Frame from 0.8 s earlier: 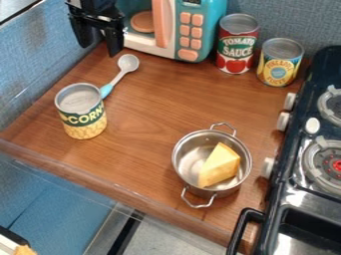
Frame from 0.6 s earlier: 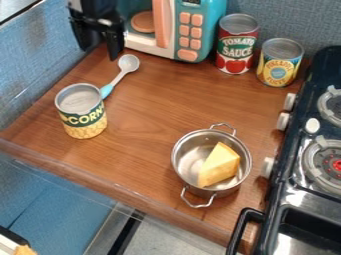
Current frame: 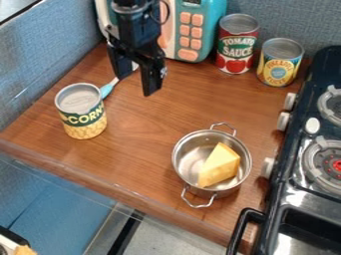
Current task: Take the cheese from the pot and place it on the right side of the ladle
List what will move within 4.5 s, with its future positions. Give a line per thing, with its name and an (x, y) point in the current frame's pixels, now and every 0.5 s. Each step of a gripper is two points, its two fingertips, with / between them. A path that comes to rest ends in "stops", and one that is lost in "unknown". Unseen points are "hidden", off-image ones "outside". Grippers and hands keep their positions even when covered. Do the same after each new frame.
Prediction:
yellow cheese wedge: (219, 166) (219, 166) (219, 166) (218, 163) (212, 150) (207, 138) (192, 122) (175, 105) (158, 88) (152, 81)
black robot gripper: (125, 77)/(151, 94) (154, 103)/(181, 124) (198, 129)/(226, 157) (202, 140)/(231, 165) (200, 134)/(226, 156) (197, 129)/(221, 147) (182, 116)/(205, 131) (165, 100)/(186, 113) (147, 85)/(168, 95) (141, 78)/(162, 88)

